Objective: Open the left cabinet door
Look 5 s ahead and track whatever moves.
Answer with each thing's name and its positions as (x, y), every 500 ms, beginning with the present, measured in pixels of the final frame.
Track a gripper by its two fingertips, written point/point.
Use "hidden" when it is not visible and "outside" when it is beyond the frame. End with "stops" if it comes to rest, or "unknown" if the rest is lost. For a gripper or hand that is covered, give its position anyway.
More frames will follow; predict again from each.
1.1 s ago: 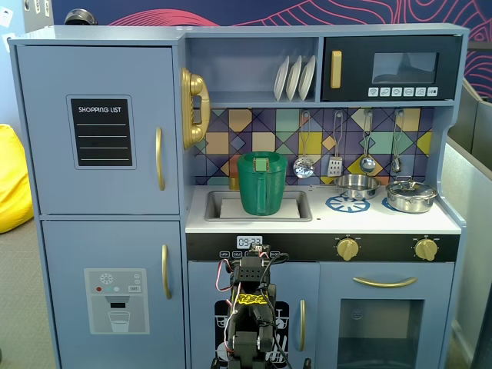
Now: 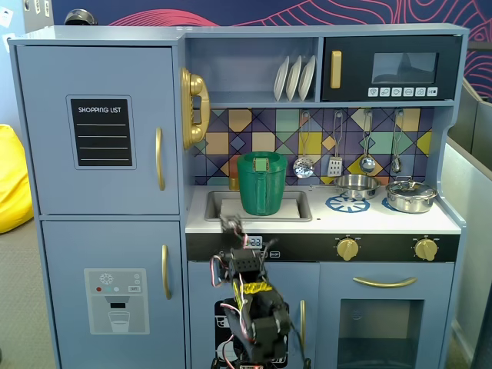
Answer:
blue cabinet door with shopping list: (102, 131) (102, 131) (102, 131) (101, 132) (98, 135) (97, 136) (94, 138) (80, 145) (71, 148) stops
gripper: (233, 277)/(232, 277) (191, 194)/(187, 196) (176, 167)/(166, 170) (150, 170)/(142, 174) (141, 172)/(136, 176) (191, 176)/(186, 179) (181, 182)/(178, 184) (133, 185)/(131, 188) (215, 221)/(214, 222) (256, 323)/(256, 323) (258, 333)/(257, 333)

